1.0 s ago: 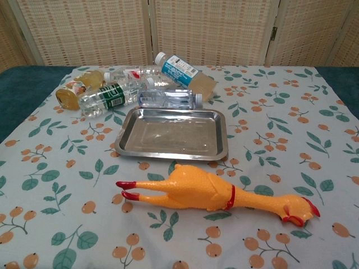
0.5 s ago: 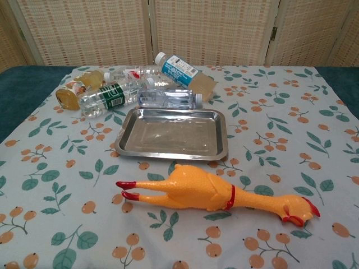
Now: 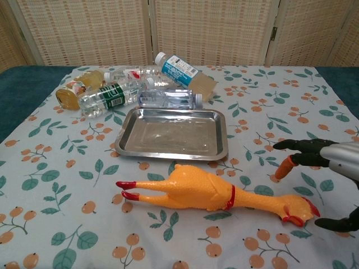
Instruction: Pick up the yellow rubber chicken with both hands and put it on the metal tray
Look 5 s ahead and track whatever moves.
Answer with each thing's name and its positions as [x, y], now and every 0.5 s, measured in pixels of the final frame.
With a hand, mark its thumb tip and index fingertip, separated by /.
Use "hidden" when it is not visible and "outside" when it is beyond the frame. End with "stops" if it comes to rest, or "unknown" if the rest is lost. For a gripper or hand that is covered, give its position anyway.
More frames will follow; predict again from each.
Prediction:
yellow rubber chicken: [218, 194] [217, 194] [214, 187] [204, 163] [171, 154] [156, 150] [135, 140] [123, 140] [126, 139] [129, 145] [137, 151]
left robot hand: outside outside outside outside [8, 183]/[47, 117] [27, 172]/[65, 115] [65, 173]/[90, 119] [87, 161]/[107, 113] [95, 152]/[97, 116] [96, 164]/[103, 124] [98, 186]/[123, 132]
right robot hand: [316, 222]/[277, 177] [266, 225]/[245, 191] [254, 205]/[248, 185] [242, 172]/[240, 155] [212, 158]/[210, 139] [194, 154]/[193, 136] [171, 147]/[173, 127] [159, 149]/[162, 129] [163, 146]/[167, 127] [169, 145]/[173, 127] [176, 143]/[180, 126]

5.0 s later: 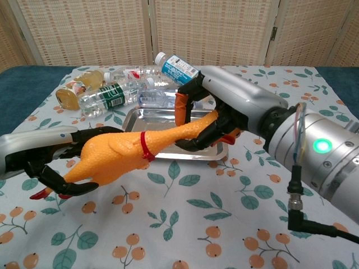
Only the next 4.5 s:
yellow rubber chicken: [137, 151] [135, 138] [132, 135] [136, 133] [145, 124] [160, 108] [169, 114] [174, 125] [175, 129] [175, 131]
left robot hand: [98, 186]/[123, 132] [106, 154]/[112, 117] [105, 146]/[108, 111] [103, 153]/[117, 99] [81, 106]/[92, 46] [48, 86]/[58, 29] [42, 100]/[55, 49] [45, 113]/[61, 66] [38, 118]/[58, 71] outside
right robot hand: [176, 143]/[180, 126] [175, 141]/[182, 124] [173, 142]/[180, 126] [177, 142]/[184, 127] [182, 131]/[190, 117] [191, 115]/[200, 102] [195, 125]/[202, 114] [200, 136]/[192, 100] [219, 130]/[202, 73] [321, 134]/[298, 71]

